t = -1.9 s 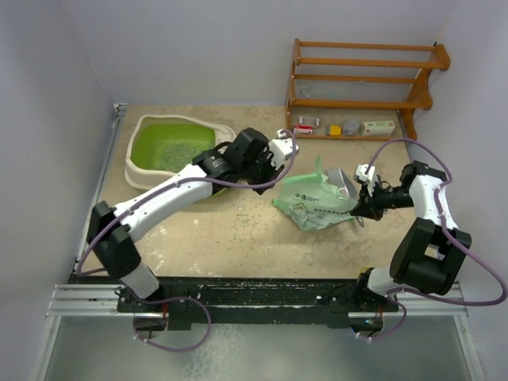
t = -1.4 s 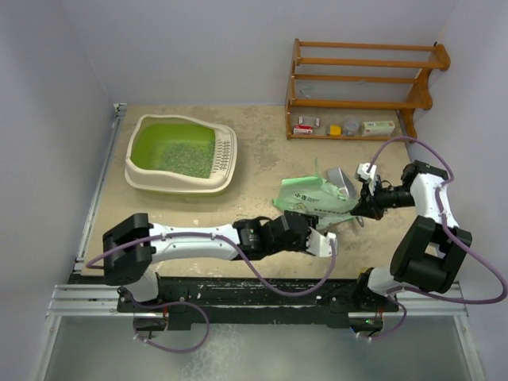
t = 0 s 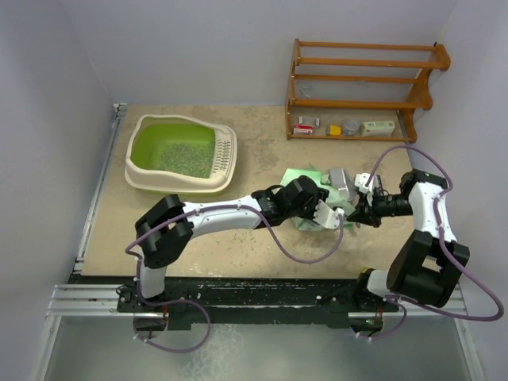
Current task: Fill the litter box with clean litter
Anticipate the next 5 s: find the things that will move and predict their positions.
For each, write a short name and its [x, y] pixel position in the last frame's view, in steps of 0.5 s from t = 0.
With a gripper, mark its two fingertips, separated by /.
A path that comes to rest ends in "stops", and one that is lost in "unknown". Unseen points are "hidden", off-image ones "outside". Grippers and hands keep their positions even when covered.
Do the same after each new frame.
robot's left gripper: [312, 186]/[308, 200] [309, 188]/[309, 190] [290, 186]/[290, 188] [290, 190]/[289, 191] [291, 191]/[291, 192] [292, 190]/[292, 192] [293, 191]/[293, 192] [291, 190]/[291, 192] [280, 179]/[280, 190] [288, 172]/[288, 188] [290, 181]/[290, 183]
robot's right gripper: [347, 219]/[347, 218] [348, 213]/[348, 213] [349, 208]/[350, 198] [350, 210]/[356, 192] [346, 207]/[351, 182] [332, 209]/[332, 185] [329, 206]/[329, 191] [329, 195]/[329, 195] [326, 186]/[326, 186] stops

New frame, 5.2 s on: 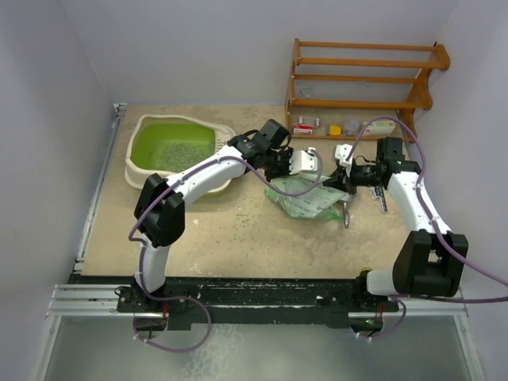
light green litter bag: [306, 193] [299, 184] [292, 175] [286, 163] [287, 169] [288, 175] [289, 178] [289, 179] [288, 178] stops
robot's left gripper: [284, 174]/[284, 175] [264, 144]/[266, 152] [260, 137]/[267, 154] [264, 110]/[274, 129] [267, 133]/[275, 153] [281, 150]/[287, 171] [277, 162]/[282, 183] [283, 170]/[284, 172] [275, 168]/[276, 169] [273, 155]/[278, 166] [271, 131]/[281, 147]
robot's right gripper: [324, 183]/[324, 182] [322, 173]/[322, 172] [307, 163]/[307, 163] [296, 146]/[296, 146] [300, 173]/[300, 173] [300, 176]/[300, 176] [300, 176]/[300, 175] [302, 175]/[302, 175] [307, 176]/[311, 167] [340, 155]/[350, 149] [362, 157]/[372, 156]

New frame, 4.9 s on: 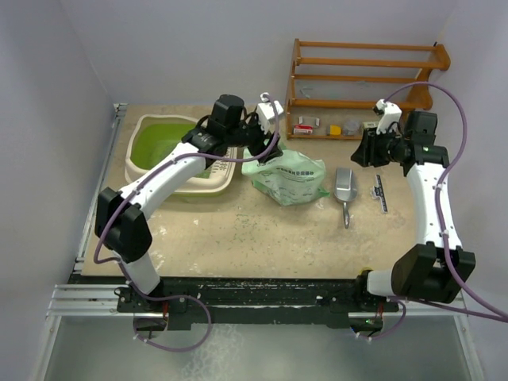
white bag clip: [380, 193] [380, 193] [380, 193] [379, 193] [374, 192] [367, 191] [366, 191] [366, 191] [367, 190] stops
robot's left gripper: [273, 137]/[282, 152] [263, 131]/[274, 145] [253, 153]/[264, 164] [253, 155]/[263, 165] [252, 156]/[263, 165] [256, 153]/[266, 161] [262, 151]/[272, 160] [262, 153]/[273, 161] [262, 156]/[272, 163] stops
robot's right gripper: [353, 157]/[363, 155] [389, 172]/[399, 173] [380, 200]/[392, 200] [380, 212]/[391, 211] [384, 211]/[387, 211] [371, 203]/[371, 203] [374, 200]/[380, 200] [369, 208]/[377, 207] [374, 204]/[380, 202] [375, 202]/[379, 201] [374, 202]/[374, 202]

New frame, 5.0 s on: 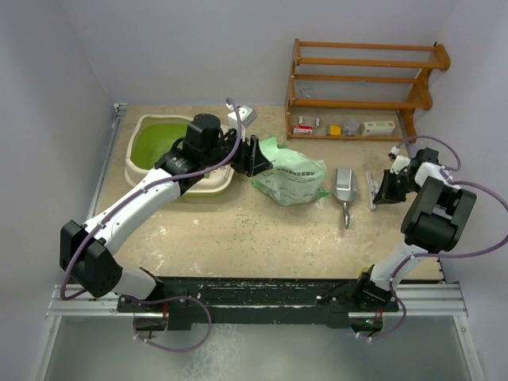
white bag clip: [371, 190] [367, 185] [375, 157] [357, 166] [337, 183] stops
robot's left gripper: [261, 158]/[271, 165] [265, 155]/[275, 162] [273, 141]/[284, 150] [292, 114]/[300, 135] [303, 126]/[304, 149] [316, 152]/[310, 169] [320, 153]/[317, 167] [323, 155]/[320, 166] [323, 157]/[320, 168] [327, 163]/[326, 167] [324, 168]/[324, 170]
robot's right gripper: [374, 202]/[374, 202] [369, 202]/[369, 203] [380, 175]/[380, 176] [368, 184]/[369, 184] [350, 198]/[351, 198] [346, 198]/[346, 197] [345, 198]/[345, 198] [349, 203]/[349, 203] [350, 197]/[350, 197] stops

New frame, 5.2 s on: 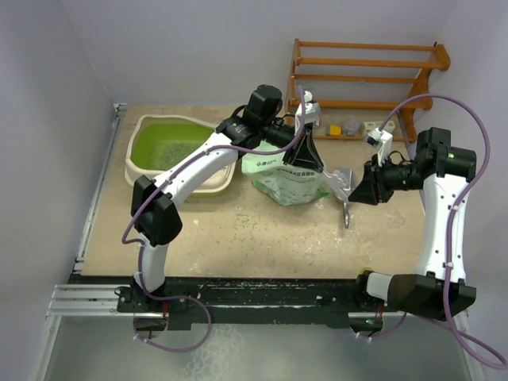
white bag clip: [336, 183] [337, 186] [338, 188] [340, 189] [341, 190] [341, 190] [342, 184] [341, 167] [339, 166] [337, 164] [335, 163]
robot's left gripper: [323, 167]/[323, 168] [322, 165]/[322, 167] [327, 172]/[327, 173] [328, 172]/[328, 174] [331, 172]/[331, 173] [332, 172]/[332, 173] [332, 167]/[332, 168] [328, 150]/[328, 151] [324, 151]/[324, 152] [325, 151]/[325, 153] [326, 146]/[326, 147]
robot's right gripper: [349, 197]/[352, 194] [346, 198]/[355, 189] [348, 180]/[358, 169] [347, 179]/[357, 168] [343, 186]/[352, 174] [342, 186]/[351, 174] [343, 179]/[352, 166] [361, 147]/[362, 146] [358, 127]/[368, 120] [344, 163]/[353, 147] [343, 155]/[343, 154]

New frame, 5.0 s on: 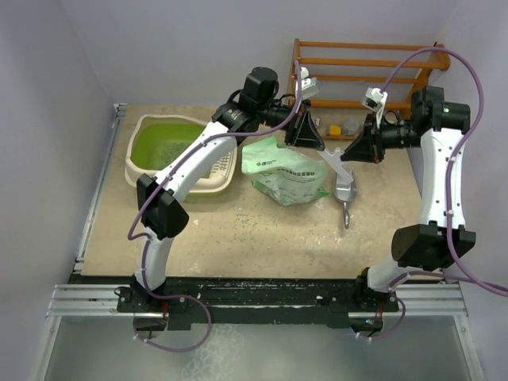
light green litter bag: [286, 173] [286, 173] [286, 173] [287, 174] [287, 176] [289, 176] [290, 177] [291, 177] stops
white bag clip: [335, 163] [336, 165] [337, 167] [335, 157] [334, 149] [336, 152] [339, 156] [337, 166] [332, 177] [344, 170] [365, 149]
robot's left gripper: [326, 146]/[326, 148] [326, 139]/[327, 150] [289, 116]/[297, 136] [269, 144]/[277, 165] [282, 148]/[287, 171] [283, 158]/[287, 181] [290, 169]/[290, 171] [297, 173]/[297, 175] [302, 182]/[302, 184] [303, 181]/[303, 183] [310, 174]/[309, 188]
robot's right gripper: [343, 155]/[343, 154] [344, 156]/[344, 156] [342, 164]/[343, 163] [340, 144]/[341, 144] [341, 143]/[342, 142] [341, 147]/[342, 147] [346, 150]/[346, 149] [344, 153]/[344, 152] [337, 166]/[337, 165] [333, 168]/[333, 168] [370, 139]/[371, 138]

